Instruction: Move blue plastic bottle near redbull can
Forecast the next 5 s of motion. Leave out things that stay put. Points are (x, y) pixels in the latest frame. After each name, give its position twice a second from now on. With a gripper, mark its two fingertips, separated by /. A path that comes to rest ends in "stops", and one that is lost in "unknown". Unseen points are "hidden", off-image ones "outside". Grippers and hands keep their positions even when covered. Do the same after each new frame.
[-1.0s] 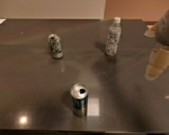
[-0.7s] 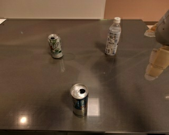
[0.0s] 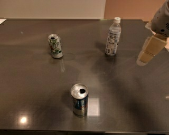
clear plastic bottle with blue label: (113, 37) (113, 37) (113, 37) (113, 37) (113, 37) (113, 37) (113, 37) (113, 37) (113, 37) (110, 40) (107, 46)
robot gripper: (140, 64)/(147, 27) (136, 54)/(149, 26) (131, 46)/(146, 26) (124, 43)/(139, 27) (118, 42)/(132, 27) (114, 41)/(128, 27) (110, 40)/(124, 27) (109, 39)/(120, 27) (109, 37)/(114, 30) (106, 40)/(111, 32) (102, 47)/(106, 37)

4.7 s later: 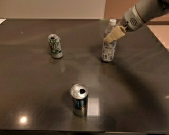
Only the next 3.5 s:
clear plastic bottle with blue label: (110, 41) (105, 49) (102, 55) (102, 61) (102, 68) (101, 76) (99, 84) (99, 85)
robot gripper: (105, 41)/(110, 33) (101, 49)/(104, 39) (98, 56)/(100, 46) (100, 65)/(99, 52) (101, 73)/(97, 57) (100, 82)/(95, 64) (98, 90)/(93, 71) (98, 92)/(92, 72)

